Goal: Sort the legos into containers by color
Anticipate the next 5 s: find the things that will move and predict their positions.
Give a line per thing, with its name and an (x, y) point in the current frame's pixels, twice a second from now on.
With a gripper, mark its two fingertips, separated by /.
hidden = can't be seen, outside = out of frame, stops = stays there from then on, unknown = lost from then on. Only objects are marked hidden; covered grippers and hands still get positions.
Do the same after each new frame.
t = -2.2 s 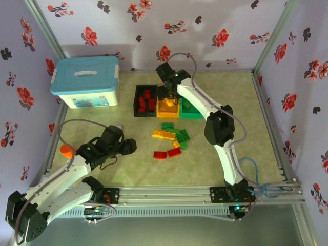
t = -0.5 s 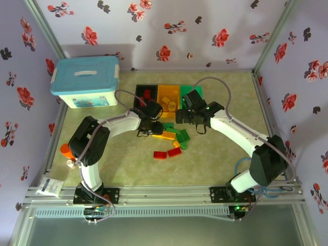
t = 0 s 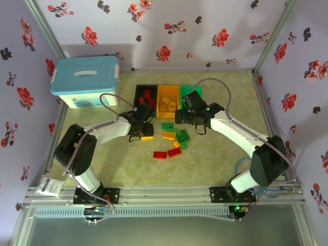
long yellow lego brick: (147, 136) (147, 136) (151, 138) (153, 140) hidden hidden hidden (167, 107) stops
robot's left gripper: (140, 132)/(150, 131) (141, 134)/(154, 133) (145, 137)/(157, 137) (150, 140)/(160, 140) (151, 131)/(161, 131) (158, 107)/(167, 107) (159, 97)/(172, 98) (151, 102)/(164, 102) (129, 126)/(142, 125) (121, 135)/(134, 133) (120, 137)/(132, 134)
robot's right gripper: (180, 118)/(197, 118) (181, 118)/(197, 119) (181, 120)/(198, 120) (182, 122)/(199, 123) (184, 121)/(201, 122) (190, 120)/(206, 122) (191, 124)/(208, 126) (182, 130)/(198, 129) (163, 133)/(179, 129) (156, 139)/(171, 135) (157, 141)/(171, 135)

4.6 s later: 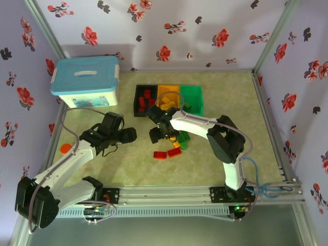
long yellow lego brick: (170, 136) (168, 137) (164, 138) (163, 138) (163, 139) (163, 140) (165, 121) (168, 99) hidden (172, 97) (172, 97)
robot's left gripper: (121, 136)/(133, 134) (120, 137)/(132, 134) (120, 137)/(132, 134) (120, 137)/(132, 135) (119, 138)/(132, 136) (120, 138)/(132, 135) (119, 138)/(132, 135) (118, 140)/(130, 138) (123, 142)/(135, 141) (141, 145)/(153, 148) (150, 152)/(162, 156)
robot's right gripper: (156, 139)/(171, 135) (157, 141)/(171, 135) (150, 140)/(164, 134) (155, 139)/(169, 133) (156, 143)/(170, 137) (157, 143)/(167, 139) (159, 124)/(170, 120) (164, 100)/(174, 98) (164, 96)/(181, 92) (170, 105)/(188, 102) (175, 116)/(193, 114)

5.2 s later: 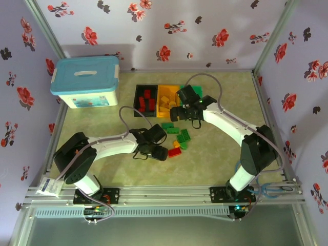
robot's left gripper: (152, 153)/(164, 156) (158, 153)/(165, 155) (156, 151)/(160, 152) (141, 117)/(145, 117) (141, 100)/(145, 100) (136, 99)/(147, 98) (129, 108)/(141, 107) (123, 125)/(135, 123) (121, 132)/(132, 130) (119, 135)/(130, 132) (117, 137)/(128, 134)
robot's right gripper: (175, 116)/(193, 114) (176, 118)/(194, 117) (177, 120)/(195, 118) (183, 128)/(200, 127) (185, 132)/(202, 132) (185, 133)/(202, 132) (176, 142)/(187, 140) (167, 154)/(183, 148) (167, 155)/(182, 151) (166, 154)/(177, 151) (152, 136)/(163, 132)

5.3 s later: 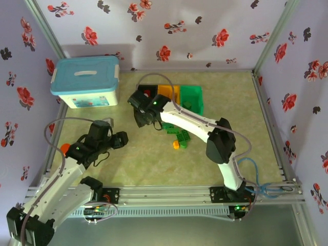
robot's left gripper: (114, 138)/(125, 136) (113, 141)/(124, 138) (113, 141)/(124, 138) (120, 141)/(132, 140) (140, 140)/(151, 141) (163, 143)/(175, 147) (169, 144)/(180, 148) (172, 144)/(182, 147) (173, 144)/(178, 146) (167, 131)/(172, 132) (162, 97)/(167, 97)
robot's right gripper: (142, 121)/(153, 116) (141, 104)/(151, 101) (137, 99)/(149, 96) (139, 99)/(155, 94) (162, 102)/(180, 98) (184, 112)/(203, 111) (193, 119)/(212, 120) (194, 121)/(213, 122) (195, 122)/(214, 123) (196, 120)/(214, 122) (198, 125)/(216, 126)

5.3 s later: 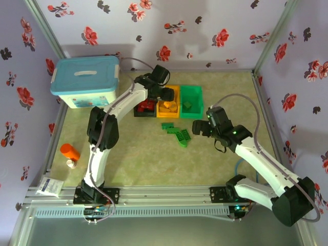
small rounded green lego: (183, 143) hidden hidden hidden hidden hidden hidden hidden (192, 109) hidden hidden
robot's left gripper: (159, 97)/(170, 97) (153, 100)/(165, 100) (146, 114)/(157, 114) (141, 120)/(152, 120) (139, 124)/(150, 124) (136, 129)/(147, 129) (133, 139)/(144, 139) (132, 140)/(143, 139) (133, 140)/(144, 139) (142, 134)/(153, 134) (153, 123)/(165, 123)
robot's right gripper: (197, 125)/(216, 127) (192, 133)/(208, 134) (182, 145)/(194, 144) (179, 144)/(187, 143) (179, 144)/(184, 143) (178, 132)/(183, 131) (188, 105)/(193, 105) (188, 96)/(193, 96) (185, 97)/(198, 97) (190, 109)/(205, 109) (194, 129)/(209, 130)

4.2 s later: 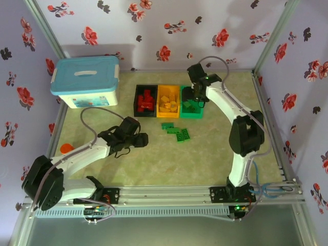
dark green lego brick: (168, 126) (168, 126) (168, 126) (168, 126) (163, 130) (157, 135) (155, 136) (155, 138) hidden hidden hidden
robot's left gripper: (135, 139)/(145, 139) (146, 131)/(157, 131) (156, 119)/(167, 120) (159, 118)/(169, 120) (158, 122)/(168, 123) (148, 132)/(157, 132) (151, 132)/(163, 135) (151, 136)/(160, 139) (158, 132)/(161, 133) (184, 103)/(187, 104) (184, 92)/(194, 93)
robot's right gripper: (186, 98)/(200, 98) (192, 116)/(206, 116) (195, 132)/(210, 133) (196, 132)/(210, 134) (196, 132)/(210, 134) (195, 132)/(209, 134) (194, 132)/(208, 134) (194, 132)/(208, 134) (199, 132)/(213, 135) (205, 136)/(219, 140) (204, 139)/(218, 143)

